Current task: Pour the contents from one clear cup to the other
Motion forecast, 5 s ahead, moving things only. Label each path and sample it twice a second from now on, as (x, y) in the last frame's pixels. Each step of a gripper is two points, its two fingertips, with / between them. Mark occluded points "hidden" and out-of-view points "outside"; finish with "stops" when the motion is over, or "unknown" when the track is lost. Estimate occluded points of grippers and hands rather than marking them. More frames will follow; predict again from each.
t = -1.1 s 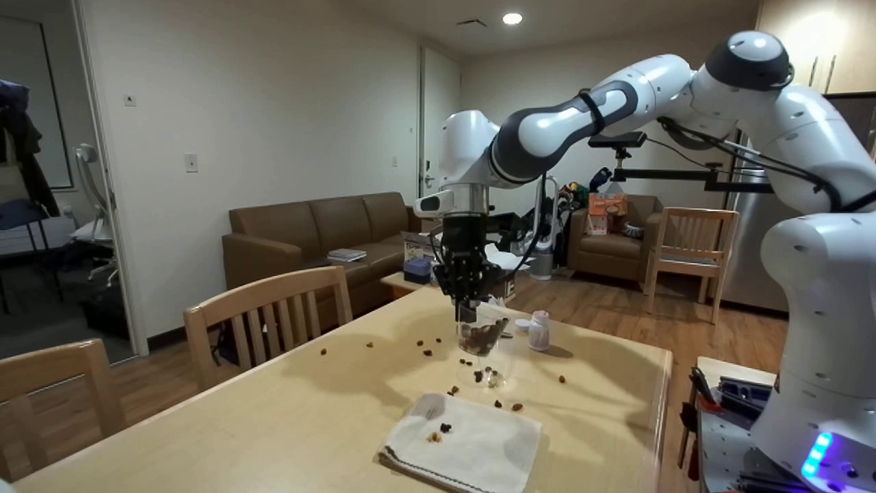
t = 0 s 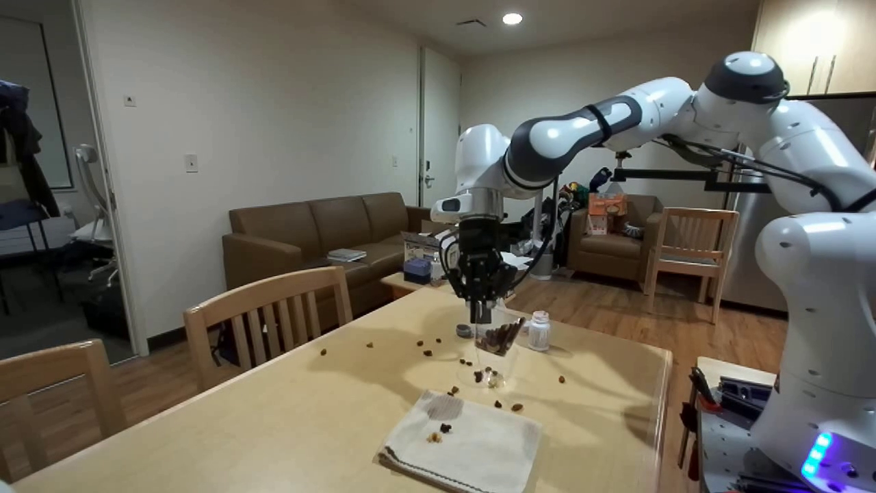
clear plastic cup: (498, 330) (495, 335) (495, 338) (494, 336) (489, 332) (485, 327) (491, 322) (491, 322) (487, 316) stops
mixed nuts and raisins: (498, 338) (495, 342) (495, 344) (494, 341) (488, 337) (483, 331) (490, 326) (490, 326) (485, 320) stops
gripper: (476, 324)/(485, 324) (472, 333)/(482, 332) (474, 330)/(483, 329) (475, 329)/(484, 329) (469, 328)/(478, 328) (468, 318)/(477, 318) (477, 315)/(486, 314) (477, 315)/(486, 314) (474, 312)/(483, 311) stops

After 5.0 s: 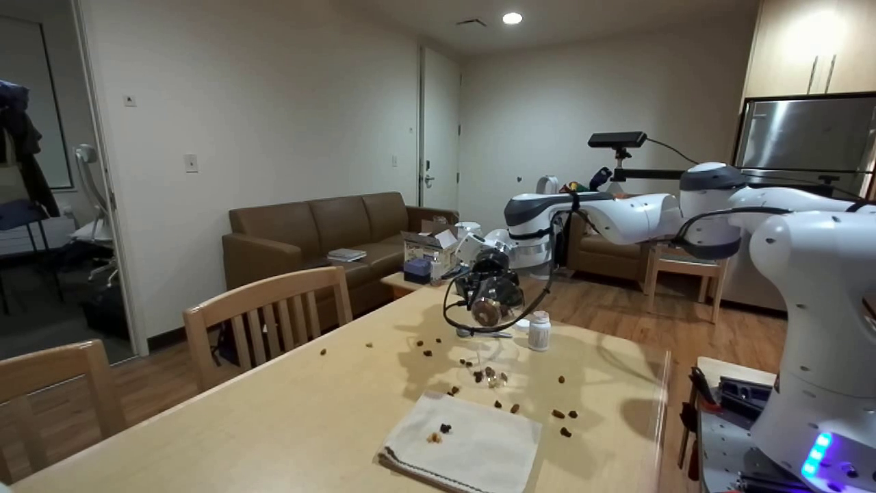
clear plastic cup: (487, 310) (487, 310) (482, 302) (478, 294) (474, 285) (473, 276) (471, 277) (466, 296) (461, 314) stops
mixed nuts and raisins: (487, 314) (487, 315) (483, 312) (483, 321) (489, 355) (493, 374) stops
gripper: (475, 306)/(484, 305) (475, 309)/(484, 308) (472, 303)/(481, 302) (468, 296)/(477, 296) (466, 289)/(474, 288) (464, 276)/(473, 275) (462, 287)/(473, 286) (434, 300)/(461, 303) (420, 296)/(459, 303) (419, 290)/(455, 301) (423, 286)/(457, 299)

